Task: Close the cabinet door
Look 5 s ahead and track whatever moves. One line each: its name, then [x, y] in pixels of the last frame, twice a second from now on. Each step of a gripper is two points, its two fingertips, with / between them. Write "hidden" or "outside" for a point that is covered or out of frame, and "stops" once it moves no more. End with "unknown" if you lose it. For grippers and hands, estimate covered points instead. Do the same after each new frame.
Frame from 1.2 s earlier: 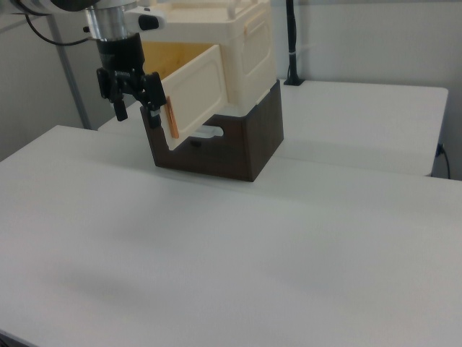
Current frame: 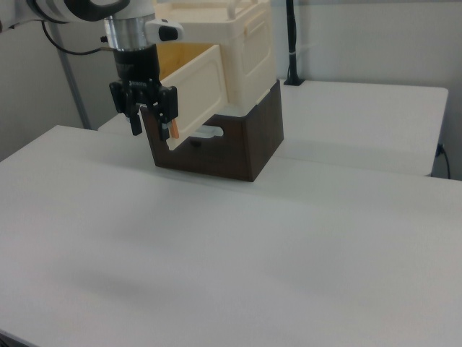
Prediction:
cream cabinet door with orange handle: [195, 94] [195, 94] [185, 92] [179, 89] [176, 84] [174, 80] [177, 77] [180, 73] [183, 71] stops
gripper: [165, 139]/[139, 134] [170, 133]/[162, 132] [193, 120]/[185, 120] [188, 116]/[188, 116] [159, 109]/[159, 109] [155, 92]/[155, 92] [152, 83]/[152, 83] [151, 75]/[151, 75] [162, 71]/[162, 71] [166, 70]/[165, 70] [159, 90]/[159, 90]

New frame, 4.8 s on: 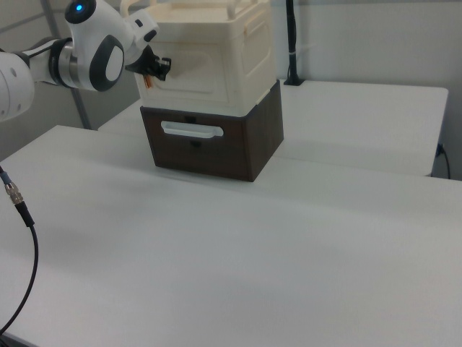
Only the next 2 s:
gripper: [163, 78]/[163, 78] [156, 102]/[153, 102] [164, 118]/[140, 111] [161, 126]/[136, 117] [174, 128]/[149, 118]

